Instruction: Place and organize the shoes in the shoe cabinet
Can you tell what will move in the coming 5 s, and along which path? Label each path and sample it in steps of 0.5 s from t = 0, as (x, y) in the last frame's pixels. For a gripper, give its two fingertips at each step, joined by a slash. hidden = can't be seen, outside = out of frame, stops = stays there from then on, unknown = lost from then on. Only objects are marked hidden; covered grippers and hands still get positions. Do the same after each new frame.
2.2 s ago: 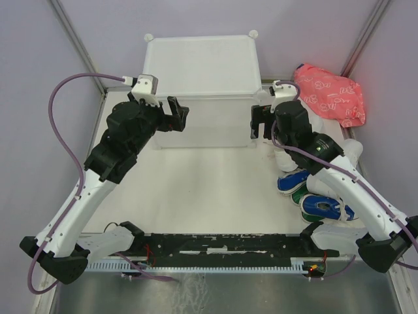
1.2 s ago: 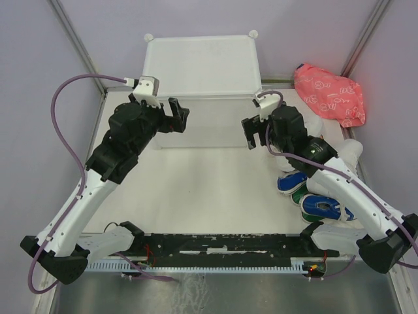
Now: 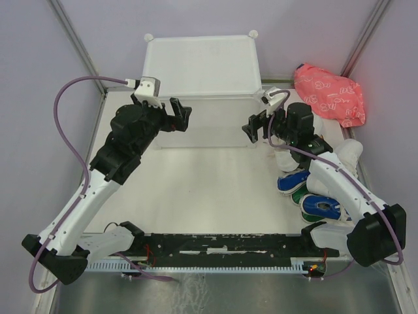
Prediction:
translucent cabinet door: (203, 122) (203, 122) (203, 122) (203, 122) (203, 122) (203, 122) (202, 122) (200, 125) (195, 139) (188, 150) (178, 159)
robot's left gripper: (164, 104)/(189, 108) (169, 97)/(194, 101) (186, 81)/(210, 85) (190, 82)/(213, 85) (190, 84)/(213, 87) (190, 85)/(213, 88) (190, 85)/(213, 88) (190, 85)/(213, 88) (190, 85)/(214, 88) (189, 88)/(212, 91) (168, 90)/(191, 97)
robot's right gripper: (242, 128)/(260, 115) (242, 132)/(258, 116) (243, 121)/(261, 106) (241, 121)/(259, 106) (241, 122)/(258, 108) (241, 117)/(259, 103) (241, 115)/(259, 101) (239, 125)/(254, 108) (237, 158)/(244, 140) (247, 167)/(258, 145) (211, 173)/(225, 162)

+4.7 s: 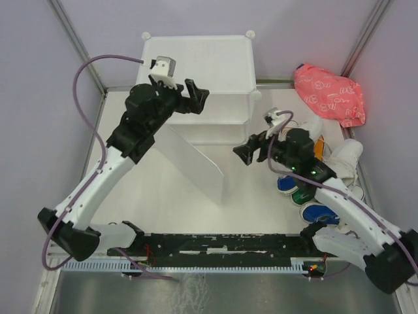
translucent cabinet door: (184, 155) (167, 162) (142, 169) stops
white sneaker: (298, 143) (298, 143) (298, 143) (298, 143) (298, 143) (276, 149) (231, 178) (207, 186) stops
robot's left gripper: (184, 87)/(208, 91) (163, 102)/(185, 110) (163, 116)/(186, 122) (164, 122)/(186, 130) (165, 125)/(187, 134) (166, 125)/(188, 135) (168, 125)/(190, 135) (168, 126)/(189, 135) (171, 128)/(191, 138) (175, 131)/(194, 144) (175, 132)/(195, 145)
robot's right gripper: (233, 150)/(248, 140) (177, 207)/(187, 189) (194, 183)/(214, 169) (274, 142)/(297, 146) (291, 140)/(302, 144) (292, 151)/(292, 151) (248, 180)/(248, 180) (208, 184)/(228, 177) (276, 159)/(300, 166) (322, 164)/(344, 179) (325, 175)/(343, 190)

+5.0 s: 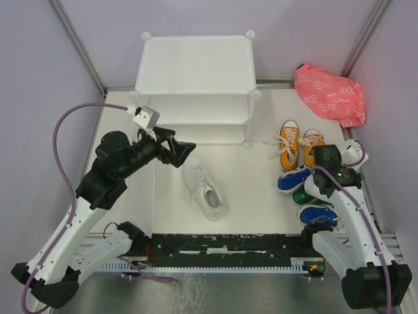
white sneaker: (335, 168) (332, 166) (342, 160) (309, 162) (275, 165) (239, 170) (229, 176) stops
robot's right gripper: (324, 175)/(341, 190) (319, 171)/(320, 172) (327, 168)/(327, 168) (299, 174)/(299, 174) (262, 180)/(262, 180) (237, 185)/(237, 185) (220, 186)/(231, 179) (215, 187)/(233, 178) (213, 194)/(231, 185) (209, 197)/(226, 188) (220, 190)/(221, 190)

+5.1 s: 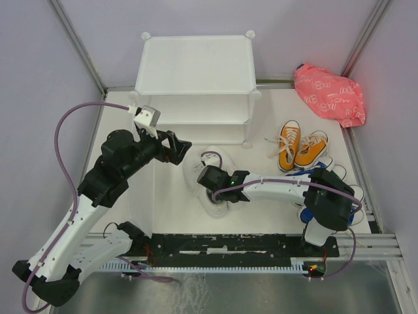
white sneaker: (204, 186) (181, 175) (176, 163) (173, 152) (171, 144) (170, 140) (170, 140) (170, 139) (170, 137) (170, 136) (170, 133)
white sneaker: (225, 175) (196, 165) (196, 155) (194, 148) (193, 143) (193, 140) (193, 140) (193, 138) (193, 135) stops
robot's left gripper: (169, 134)/(190, 143) (167, 135)/(188, 144) (165, 137)/(186, 147) (166, 138)/(186, 148) (166, 139)/(186, 150) (165, 140)/(186, 150) (166, 140)/(186, 151) (163, 140)/(184, 151) (140, 132)/(164, 140) (134, 129)/(159, 137) (136, 130)/(160, 138)
robot's right gripper: (219, 190)/(221, 189) (194, 181)/(196, 179) (190, 169)/(193, 168) (182, 153)/(185, 152) (180, 149)/(185, 149) (169, 143)/(187, 142) (173, 150)/(191, 147) (172, 179)/(188, 172) (167, 172)/(183, 166) (165, 165)/(179, 160) (172, 158)/(172, 158)

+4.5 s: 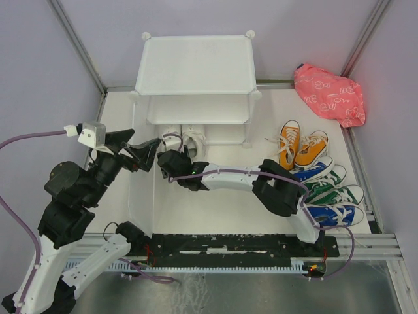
white sneaker: (170, 136) (170, 134) (169, 131) (169, 125) (169, 117) stops
white sneaker: (193, 133) (193, 133) (193, 133) (193, 133) (193, 133) (193, 133) (193, 133) (193, 133) (193, 133) (193, 132) (194, 121)
robot's left gripper: (134, 129)/(159, 137) (135, 130)/(160, 138) (137, 131)/(161, 139) (136, 132)/(160, 141) (136, 132)/(160, 141) (137, 132)/(161, 141) (137, 132)/(161, 141) (138, 133)/(162, 142) stops
robot's right gripper: (165, 165)/(179, 160) (172, 158)/(172, 158) (169, 149)/(170, 148) (171, 134)/(172, 134) (168, 130)/(169, 130) (161, 129)/(171, 128) (154, 145)/(170, 140) (180, 155)/(200, 150) (184, 162)/(200, 157) (192, 156)/(193, 156) (193, 140)/(196, 139)

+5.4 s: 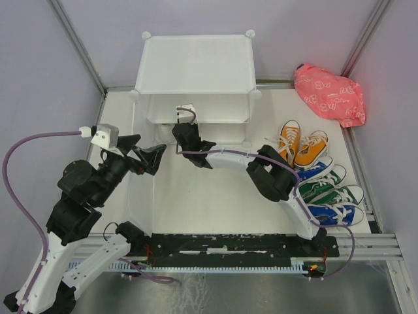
blue sneaker: (306, 175) (306, 175) (306, 175) (306, 175) (306, 175) (306, 175) (306, 175) (306, 175) (306, 175) (277, 179) (220, 188)
orange sneaker: (311, 150) (311, 150) (311, 150) (311, 150) (311, 150) (311, 150) (311, 150) (311, 150) (311, 150) (303, 153) (287, 157)
robot's left gripper: (141, 135)/(165, 144) (141, 135)/(165, 144) (143, 135)/(166, 144) (142, 135)/(166, 144) (143, 136)/(167, 144) (144, 135)/(168, 144) (145, 137)/(168, 145) (146, 138)/(169, 148) (151, 141)/(173, 152) (157, 141)/(179, 152) (155, 140)/(177, 151)
robot's right gripper: (187, 125)/(190, 124) (185, 124)/(189, 123) (182, 131)/(196, 129) (186, 132)/(190, 131) (186, 130)/(189, 129) (189, 138)/(199, 136) (233, 149)/(255, 148) (285, 171)/(307, 176) (283, 177)/(300, 184) (292, 183)/(294, 184) (250, 193)/(250, 193)

